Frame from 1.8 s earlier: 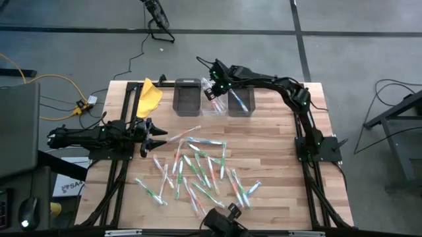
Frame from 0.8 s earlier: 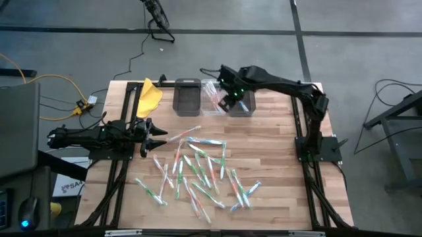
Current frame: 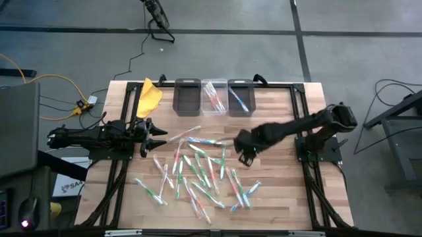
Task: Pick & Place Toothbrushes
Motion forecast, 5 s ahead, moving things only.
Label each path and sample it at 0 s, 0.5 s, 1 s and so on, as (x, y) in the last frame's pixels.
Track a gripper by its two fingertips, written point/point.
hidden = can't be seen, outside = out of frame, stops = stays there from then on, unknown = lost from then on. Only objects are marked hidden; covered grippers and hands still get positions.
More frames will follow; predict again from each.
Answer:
green wrapped toothbrush: (241, 189) (241, 189) (241, 189) (241, 189) (241, 187) (239, 180) (237, 172) (216, 143) (205, 129) (203, 127) (202, 126)
red wrapped toothbrush: (235, 187) (235, 187) (235, 187) (235, 187) (236, 186) (239, 183) (243, 180) stops
blue wrapped toothbrush: (245, 196) (245, 196) (245, 196) (245, 196) (246, 195) (250, 188) (253, 180) stops
robot's left gripper: (168, 134)/(167, 142) (168, 134)/(167, 142) (168, 134)/(167, 142) (168, 134)/(167, 142) (168, 134)/(167, 142) (168, 134)/(167, 142) (167, 127)/(167, 135) (174, 125)/(173, 135) (197, 125)/(197, 135) (207, 129)/(207, 137) (207, 133)/(207, 134)
robot's right gripper: (247, 153)/(251, 147) (256, 177)/(257, 169) (245, 193)/(244, 185) (238, 187)/(240, 181) (239, 187)/(242, 181) (240, 183)/(243, 179) (240, 168)/(241, 168) (211, 138)/(211, 138) (198, 126)/(199, 126) stops

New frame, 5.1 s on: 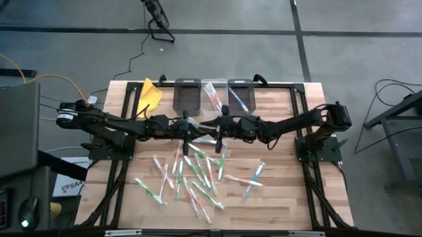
green wrapped toothbrush: (201, 126) (196, 105) (188, 92) (188, 91) (189, 95) (189, 97) stops
robot's left gripper: (207, 132)/(207, 133) (194, 107)/(195, 108) (184, 98)/(185, 99) (181, 97)/(182, 98) (181, 101)/(182, 102) (179, 103)/(179, 104) (177, 102)/(180, 104) (175, 96)/(179, 100) (167, 110)/(170, 115) (169, 129)/(170, 134) (170, 133)/(172, 137)
robot's right gripper: (200, 127)/(200, 123) (223, 122)/(228, 113) (229, 125)/(234, 117) (229, 125)/(233, 116) (229, 125)/(233, 116) (229, 125)/(233, 116) (229, 125)/(233, 117) (230, 126)/(235, 118) (233, 129)/(238, 120) stops

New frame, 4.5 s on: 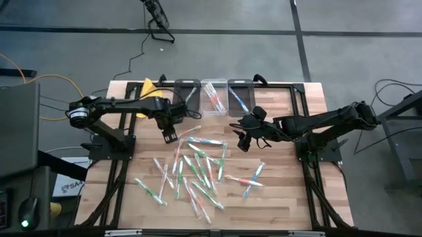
red wrapped toothbrush: (184, 134) (184, 134) (184, 134) (184, 132) (185, 129) (185, 124) (193, 124) (196, 123) (197, 122) (210, 95) (218, 82)
robot's left gripper: (169, 129)/(170, 134) (170, 133)/(172, 137) (173, 138)/(174, 142) (172, 139)/(172, 142) (172, 134)/(172, 134) (178, 127)/(178, 127) (187, 129)/(187, 130) (188, 129)/(188, 129) (188, 122)/(188, 128) (183, 114)/(185, 125) (179, 113)/(183, 124)
robot's right gripper: (233, 131)/(238, 122) (233, 131)/(238, 122) (233, 131)/(238, 122) (233, 130)/(237, 122) (226, 133)/(231, 124) (208, 136)/(212, 127) (201, 127)/(204, 118) (200, 122)/(201, 118) (200, 120)/(200, 120) (212, 99)/(212, 99) (218, 84)/(219, 84)

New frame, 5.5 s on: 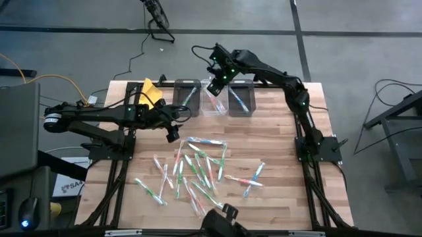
robot's right gripper: (214, 87)/(214, 87) (218, 86)/(218, 86) (217, 93)/(217, 92) (216, 93)/(218, 91) (215, 93)/(218, 90) (214, 96)/(214, 96) (223, 104)/(223, 104) (229, 114)/(229, 114) (240, 134)/(241, 134) (228, 147)/(228, 138) (215, 145)/(215, 137)

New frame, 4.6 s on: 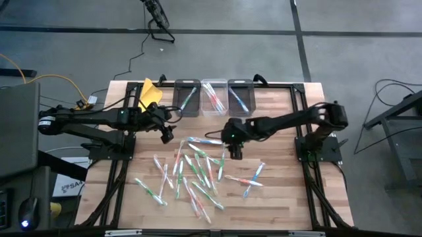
blue wrapped toothbrush: (206, 141) (206, 141) (206, 141) (210, 136) (221, 115) (239, 88) (239, 88) (238, 91) (239, 96) (239, 99) (239, 99)
robot's right gripper: (225, 148)/(225, 139) (213, 146)/(213, 138) (212, 144)/(212, 137) (213, 137)/(213, 136) (229, 117)/(229, 117) (245, 93)/(246, 93) (245, 95)/(245, 95) (243, 99)/(244, 99) (242, 102)/(246, 99) (255, 113)/(261, 110) (249, 155)/(251, 148)

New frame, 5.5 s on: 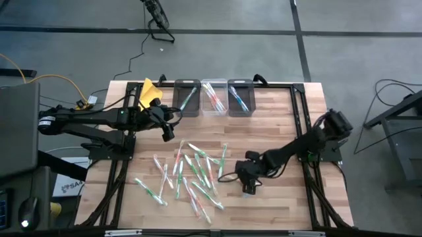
red wrapped toothbrush: (244, 180) (244, 181) (244, 182) (243, 179) (232, 130) (214, 96) (215, 97) stops
robot's left gripper: (174, 112)/(179, 122) (175, 112)/(179, 123) (175, 112)/(179, 123) (175, 114)/(179, 124) (179, 118)/(182, 128) (183, 119)/(187, 129) (182, 118)/(186, 128) (181, 117)/(184, 127) (176, 120)/(180, 129) stops
robot's right gripper: (241, 180)/(242, 173) (242, 184)/(243, 178) (244, 186)/(245, 180) (244, 181)/(244, 180) (228, 138)/(229, 137) (212, 103)/(212, 103) (214, 99)/(215, 99) (214, 101)/(218, 97) (225, 116)/(230, 109) (227, 145)/(233, 140) (225, 147)/(231, 143)

